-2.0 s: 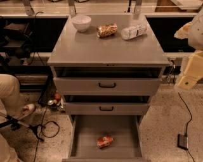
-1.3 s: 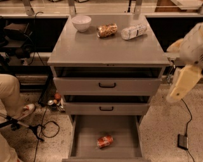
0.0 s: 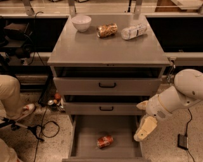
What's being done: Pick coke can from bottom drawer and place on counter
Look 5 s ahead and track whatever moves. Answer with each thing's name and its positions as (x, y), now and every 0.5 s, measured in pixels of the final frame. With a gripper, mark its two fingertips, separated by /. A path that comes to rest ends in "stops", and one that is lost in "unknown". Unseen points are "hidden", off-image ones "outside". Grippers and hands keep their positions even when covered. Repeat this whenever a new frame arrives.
robot gripper: (137, 106)/(135, 139) (135, 111)/(136, 142) (133, 117)/(135, 146) (131, 120)/(133, 148) (129, 123)/(131, 150) (125, 125)/(128, 152) (120, 124)/(123, 152) (115, 123)/(118, 151) (112, 124)/(115, 151) (110, 124)/(113, 152) (105, 125)/(109, 152)

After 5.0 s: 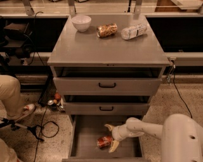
red coke can: (105, 141) (105, 141) (105, 141) (105, 141) (105, 141) (106, 140) (108, 137) (116, 134) (124, 131) (130, 129) (133, 127)
robot gripper: (105, 125)/(109, 152) (100, 126)/(106, 153) (98, 128)/(104, 153) (100, 128)/(106, 152) (101, 132)/(106, 149) (104, 134)/(107, 146) (107, 131)/(108, 143) (115, 129)/(117, 141) (124, 125)/(125, 138) (129, 123)/(131, 136) (132, 121)/(134, 134)

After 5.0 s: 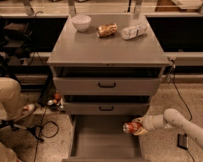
red coke can: (133, 127) (144, 123) (155, 121) (162, 115) (167, 108) (173, 98) (183, 87) (184, 85) (190, 78) (190, 65) (187, 56)
robot gripper: (132, 121)/(134, 134) (144, 117)/(145, 131) (155, 113)/(156, 129) (163, 108)/(163, 125) (167, 100)/(167, 117) (174, 90)/(174, 107) (183, 79)/(184, 97) (184, 77)/(185, 96) (190, 69)/(192, 88) (190, 55)/(191, 75) (186, 46)/(188, 66)

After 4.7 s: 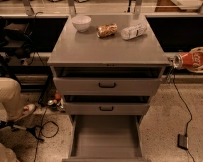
red coke can: (190, 60) (185, 53) (181, 46) (174, 40) (164, 39) (155, 37) (147, 37) (142, 37) (137, 38) (134, 39) (131, 41)
robot gripper: (190, 51)/(191, 71) (185, 43)/(186, 64) (179, 36)/(181, 57) (172, 30)/(174, 51) (162, 29)/(166, 48) (152, 28)/(157, 46) (145, 28)/(150, 45) (139, 29)/(144, 45) (135, 29)/(140, 46) (131, 31)/(137, 47) (128, 33)/(135, 49)

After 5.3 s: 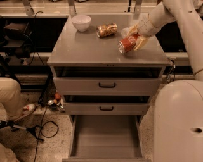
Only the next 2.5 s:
robot gripper: (127, 35)/(134, 50) (127, 37)/(134, 52) (126, 36)/(133, 52) (126, 35)/(133, 52) (124, 27)/(139, 58) (129, 23)/(144, 56)

